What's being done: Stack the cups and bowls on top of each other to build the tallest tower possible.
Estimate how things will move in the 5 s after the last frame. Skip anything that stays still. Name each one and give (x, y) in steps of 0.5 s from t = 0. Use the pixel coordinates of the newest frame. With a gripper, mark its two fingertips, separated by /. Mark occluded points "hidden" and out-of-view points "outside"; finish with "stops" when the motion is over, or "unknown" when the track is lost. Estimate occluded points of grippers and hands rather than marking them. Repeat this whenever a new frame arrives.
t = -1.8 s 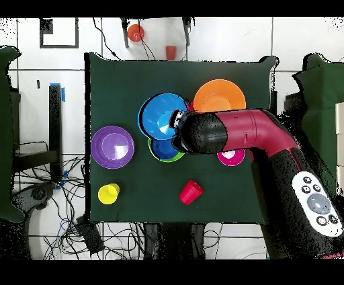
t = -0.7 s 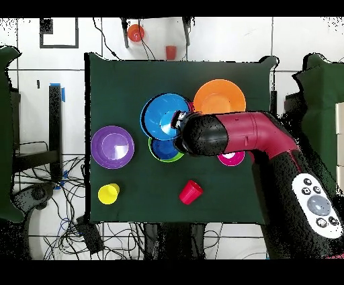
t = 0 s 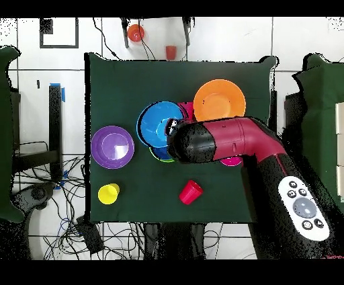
light blue bowl: (160, 124) (156, 120) (159, 122) (162, 125) (164, 123) (165, 120) (165, 120) (166, 120) (166, 120) (165, 119) (164, 118)
gripper: (182, 126)/(182, 126) (177, 122)/(177, 122) (179, 121)/(179, 121) (180, 126)/(180, 126) (185, 124)/(185, 124) (186, 123)/(186, 123) (186, 123)/(186, 123) (188, 121)/(188, 121) (188, 122)/(188, 122) (187, 122)/(187, 122) (186, 120)/(186, 120)

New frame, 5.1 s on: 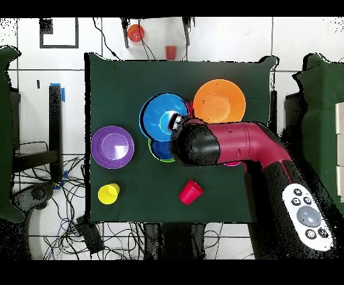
light blue bowl: (164, 118) (162, 118) (159, 121) (157, 126) (162, 133) (161, 141) (150, 148) (143, 149) (145, 150) (152, 149) (160, 145)
gripper: (186, 120)/(186, 120) (183, 120)/(183, 120) (179, 123)/(179, 123) (176, 127)/(176, 127) (183, 135)/(183, 135) (183, 143)/(183, 143) (170, 148)/(170, 148) (161, 148)/(161, 148) (162, 150)/(162, 150) (172, 149)/(172, 149) (179, 147)/(179, 147)

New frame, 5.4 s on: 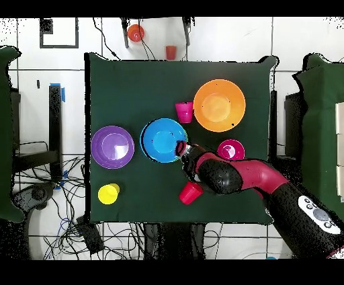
gripper: (180, 142)/(180, 142) (182, 139)/(182, 139) (180, 139)/(180, 139) (177, 139)/(177, 139) (182, 142)/(182, 142) (185, 145)/(185, 145) (184, 144)/(184, 144) (184, 145)/(184, 145) (179, 144)/(189, 146) (179, 144)/(189, 146) (183, 138)/(193, 141)

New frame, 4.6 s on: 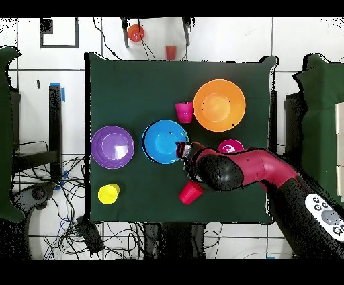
gripper: (180, 143)/(189, 146) (186, 134)/(196, 138) (188, 124)/(200, 129) (178, 102)/(192, 108) (156, 72)/(172, 78) (151, 52)/(168, 59) (149, 58)/(165, 65) (136, 66)/(152, 71) (133, 68)/(148, 71) (134, 65)/(149, 68) (142, 63)/(157, 66)

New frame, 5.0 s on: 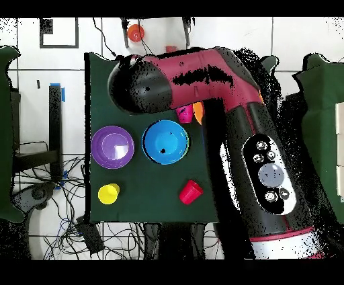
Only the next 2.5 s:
gripper: (142, 63)/(157, 66) (153, 65)/(166, 69) (149, 66)/(162, 70) (146, 68)/(159, 72) (141, 57)/(156, 62) (137, 46)/(154, 52)

